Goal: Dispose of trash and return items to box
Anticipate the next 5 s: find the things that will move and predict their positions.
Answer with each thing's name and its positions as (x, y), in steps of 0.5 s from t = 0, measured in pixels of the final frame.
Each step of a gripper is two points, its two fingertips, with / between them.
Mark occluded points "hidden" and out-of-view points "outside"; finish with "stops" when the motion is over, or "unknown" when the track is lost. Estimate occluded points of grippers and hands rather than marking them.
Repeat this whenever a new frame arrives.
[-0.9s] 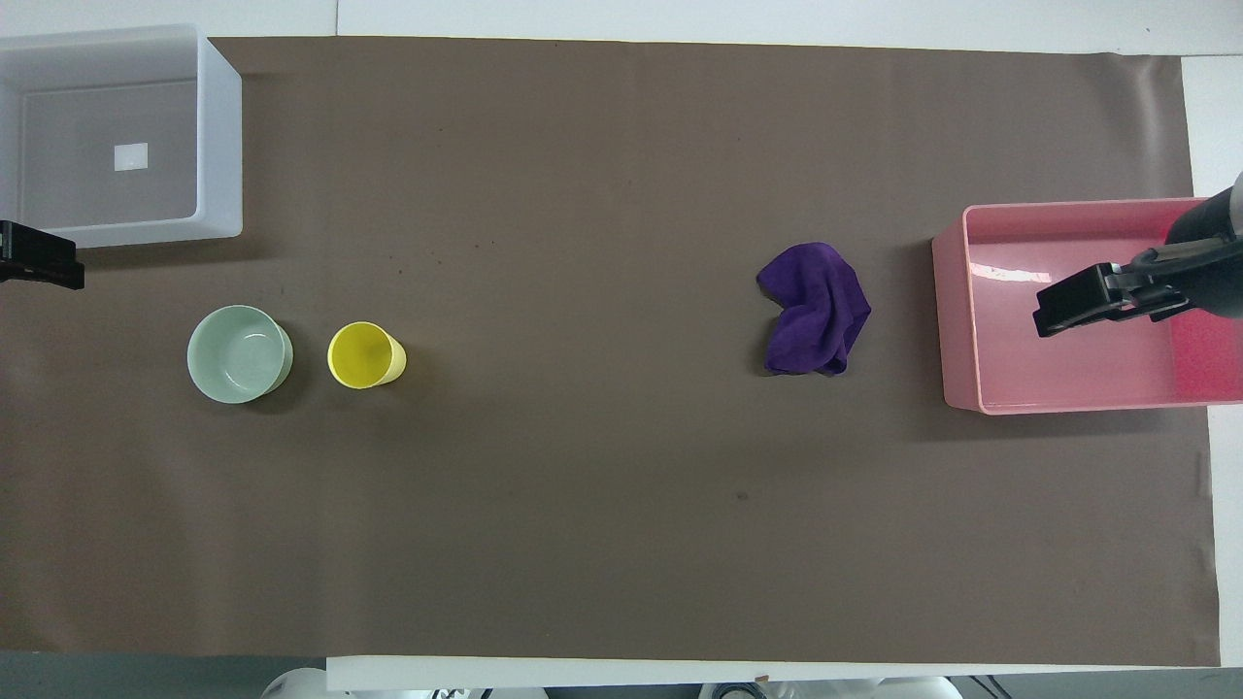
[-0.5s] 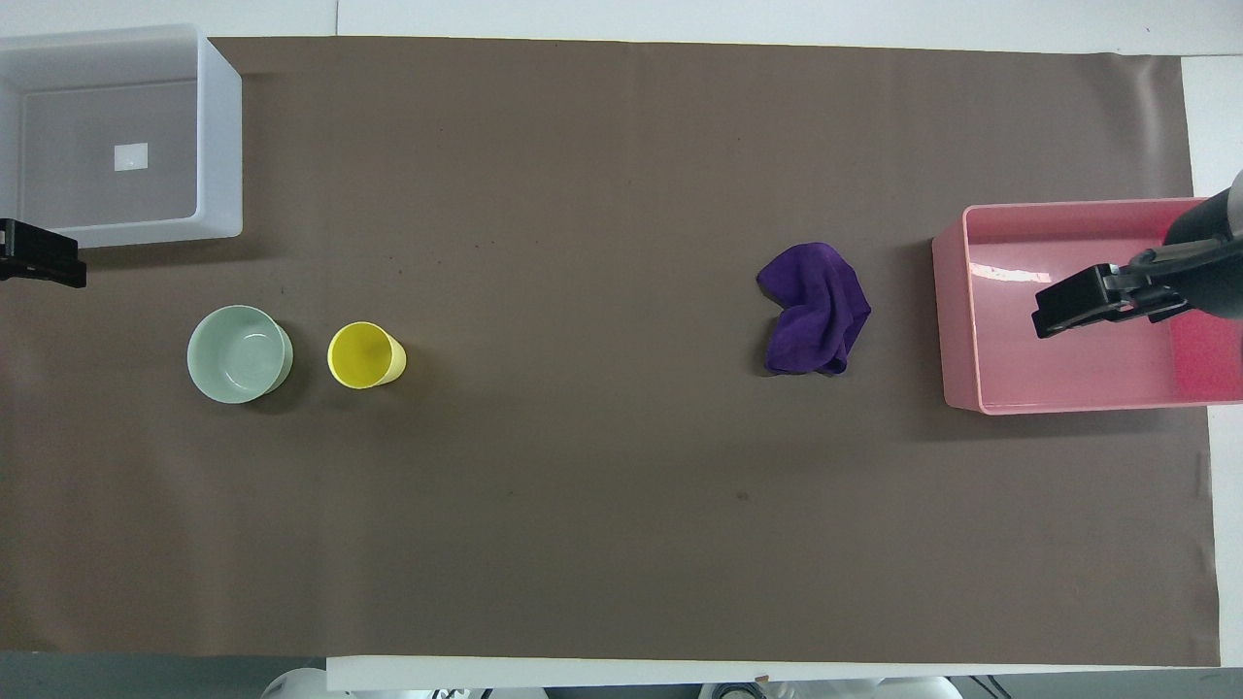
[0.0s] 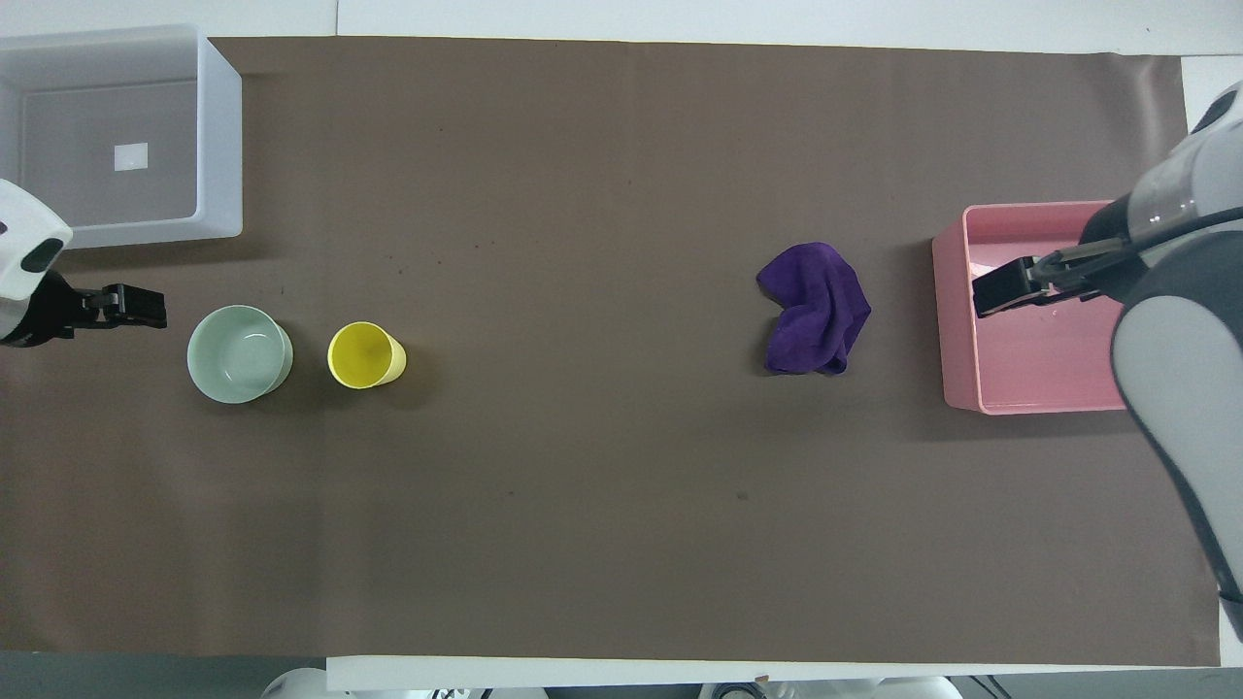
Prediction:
pale green bowl: (239, 353) (239, 353) (227, 351) (131, 259) (99, 140) (119, 146) stops
yellow cup: (365, 355) (365, 355) (365, 355) (365, 355) (365, 355) (365, 355) (365, 355) (365, 355) (365, 353) (364, 344) (272, 246)
purple cloth: (814, 307) (814, 307) (814, 307) (814, 307) (812, 306) (846, 281) (979, 278) (1024, 301) (1047, 319) (1040, 323) (1037, 324)
robot's left gripper: (162, 322)/(76, 332) (222, 352)/(170, 359) (202, 351)/(197, 351) (67, 289)/(65, 289) (57, 157)/(55, 157) (78, 158)/(71, 161) (69, 134)/(15, 159) (166, 253)/(89, 276) (348, 365)/(282, 385) (351, 364)/(336, 370) (282, 281)/(281, 282)
robot's right gripper: (1067, 290)/(975, 306) (912, 284)/(838, 297) (867, 298)/(806, 310) (846, 306)/(797, 317) (825, 310)/(820, 311) (864, 282)/(857, 283) (1023, 281)/(1016, 281) (1094, 306)/(1087, 307) (1068, 323)/(1061, 323) (1088, 319)/(1048, 324) (1089, 284)/(1018, 300)

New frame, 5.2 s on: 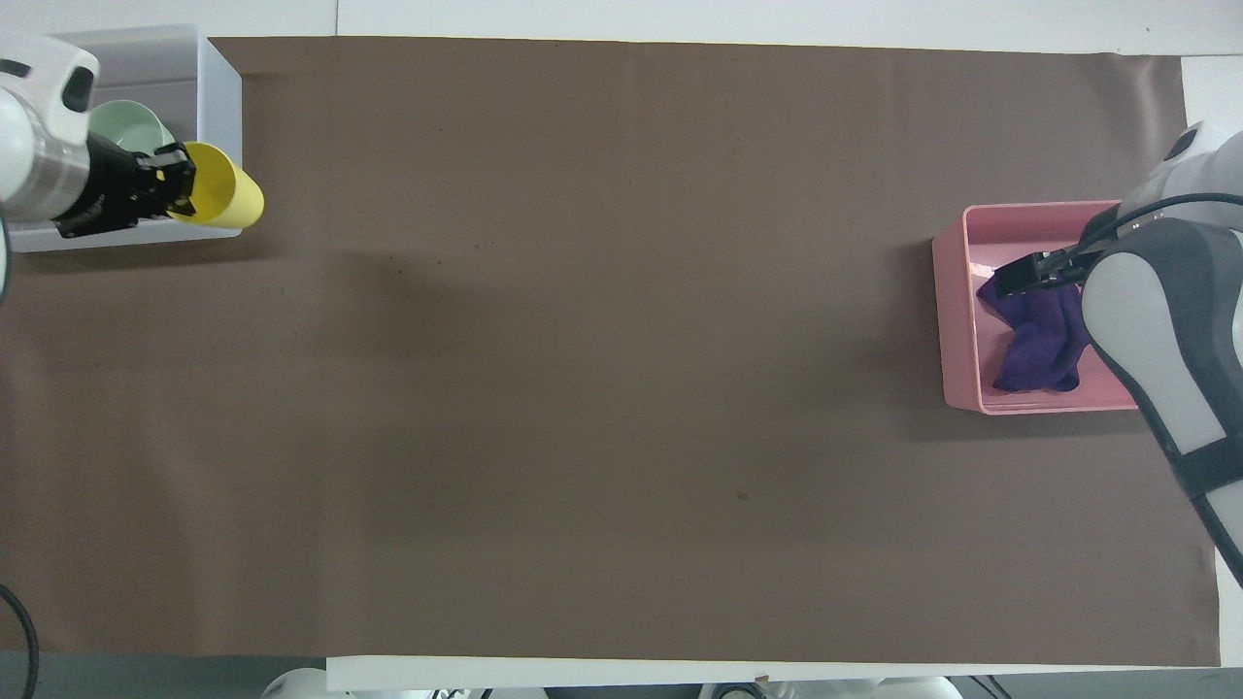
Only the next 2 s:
yellow cup: (214, 186) (81, 113) (123, 151) stops
robot's left gripper: (175, 201)/(173, 202) (49, 130)/(47, 131) (101, 164)/(97, 166) (108, 133)/(51, 157) (81, 204)/outside
robot's right gripper: (1075, 278)/(1001, 291) (1106, 287)/(1018, 298) (1166, 305)/(1067, 317) (1161, 312)/(1062, 322) (1153, 311)/(1053, 322)

